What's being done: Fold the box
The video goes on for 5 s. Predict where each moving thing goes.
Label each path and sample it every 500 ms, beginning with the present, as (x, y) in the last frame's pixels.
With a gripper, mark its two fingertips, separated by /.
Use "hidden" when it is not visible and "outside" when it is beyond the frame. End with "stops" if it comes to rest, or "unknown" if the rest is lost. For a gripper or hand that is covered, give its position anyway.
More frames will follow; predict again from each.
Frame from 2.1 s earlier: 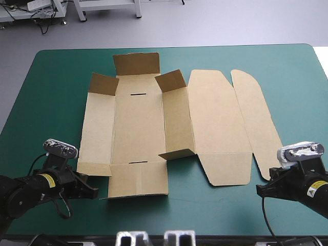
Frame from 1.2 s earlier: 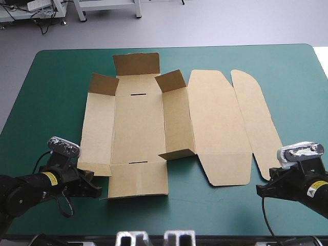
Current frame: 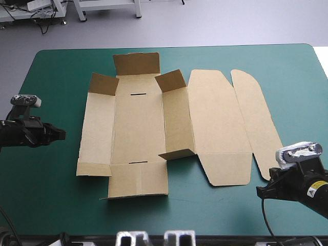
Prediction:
brown cardboard box: (175, 126) (176, 126) (176, 126) (176, 126) (178, 123) (174, 118) (180, 130) (181, 144) (178, 150) (179, 159) (177, 164)
left gripper: (55, 128)/(57, 131) (69, 128)/(69, 132) (82, 129)/(81, 134) (96, 129)/(92, 135) (95, 124)/(94, 126) (91, 111)/(91, 114) (107, 104)/(106, 106) (130, 94)/(129, 96) (144, 87)/(144, 89) (149, 92)/(149, 94) (150, 95)/(150, 98)
right gripper: (270, 172)/(272, 169) (270, 172)/(272, 169) (270, 172)/(272, 169) (270, 172)/(272, 169) (270, 172)/(272, 169) (270, 172)/(272, 169) (269, 170)/(271, 167) (267, 161)/(269, 158) (266, 146)/(268, 143) (262, 125)/(264, 122) (249, 86)/(251, 83)

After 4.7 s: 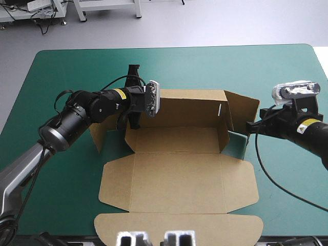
brown cardboard box: (179, 163) (175, 165) (175, 165) (173, 165) (170, 165) (166, 165) (157, 162) (156, 161) (157, 160) (161, 164) (164, 164)
right gripper: (260, 113)/(262, 110) (239, 73)/(241, 71) (227, 87)/(229, 85) (226, 105)/(228, 104) (222, 113)/(224, 114) (218, 122)/(221, 124) (210, 135)/(221, 126) (204, 146)/(218, 131) (199, 137)/(215, 125) (205, 129)/(219, 125) (209, 125)/(220, 125)

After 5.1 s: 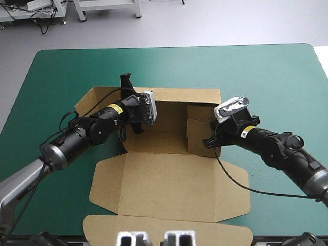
brown cardboard box: (165, 164) (169, 163) (174, 163) (185, 162) (186, 156) (186, 150) (186, 144) (186, 143) (186, 144) (185, 144) (186, 135)
left gripper: (151, 92)/(151, 95) (148, 86)/(154, 110) (147, 96)/(148, 100) (73, 91)/(75, 94) (65, 97)/(66, 100) (64, 103)/(65, 106) (63, 110)/(64, 113) (60, 111)/(61, 114) (59, 118)/(60, 121) (63, 116)/(64, 119) (74, 104)/(75, 107)
right gripper: (210, 125)/(220, 125) (217, 122)/(220, 122) (221, 122)/(224, 122) (224, 112)/(227, 111) (220, 106)/(227, 105) (216, 102)/(226, 99) (212, 97)/(225, 93) (214, 81)/(226, 79) (209, 97)/(223, 95) (216, 98)/(220, 97) (226, 87)/(230, 86)

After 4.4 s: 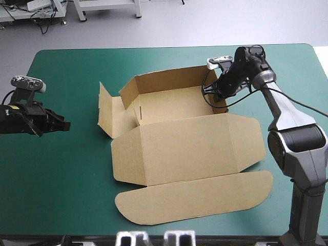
brown cardboard box: (185, 145) (186, 136) (186, 128) (188, 120) (195, 116) (197, 118) (184, 117) (171, 116) (155, 118) (145, 123) (160, 135)
left gripper: (62, 117)/(63, 120) (73, 105)/(74, 108) (84, 94)/(84, 97) (97, 84)/(97, 86) (115, 77)/(116, 80) (124, 67)/(128, 72) (121, 70)/(121, 75) (119, 74)/(115, 78) (114, 76)/(107, 80) (98, 79)/(96, 81) (110, 89)/(108, 91)
right gripper: (215, 99)/(219, 98) (225, 88)/(229, 87) (235, 76)/(239, 76) (244, 67)/(247, 66) (243, 64)/(247, 63) (235, 62)/(239, 62) (222, 63)/(225, 63) (209, 65)/(212, 64) (194, 69)/(197, 68) (184, 72)/(187, 72) (195, 84)/(198, 83)

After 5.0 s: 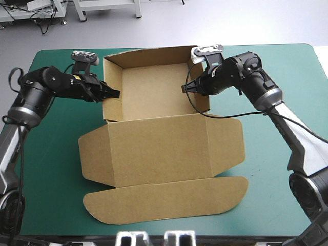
brown cardboard box: (161, 136) (165, 147) (168, 159) (171, 168) (170, 170) (169, 171) (169, 172) (169, 172) (169, 173) (190, 161) (230, 130)
left gripper: (111, 90)/(109, 91) (116, 101)/(114, 103) (121, 113)/(119, 114) (124, 120)/(121, 122) (117, 109)/(113, 113) (109, 99)/(105, 103) (90, 111)/(85, 116) (65, 140)/(58, 144) (67, 160)/(60, 164) (68, 169)/(62, 173) (68, 169)/(62, 173)
right gripper: (196, 85)/(199, 84) (198, 96)/(202, 96) (201, 108)/(204, 108) (203, 117)/(207, 116) (202, 112)/(209, 111) (200, 107)/(211, 105) (199, 107)/(212, 104) (198, 110)/(211, 107) (200, 117)/(208, 115) (215, 106)/(218, 105) (258, 78)/(261, 77)

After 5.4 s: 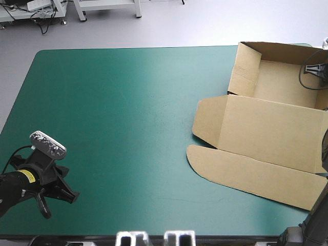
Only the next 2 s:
left gripper: (68, 169)/(62, 173) (68, 169)/(62, 173) (68, 169)/(62, 173) (70, 169)/(64, 173) (78, 171)/(72, 175)
right gripper: (322, 84)/(325, 85) (319, 93)/(323, 94) (319, 85)/(327, 88) (322, 33)/(327, 36) (281, 109)/(293, 107)

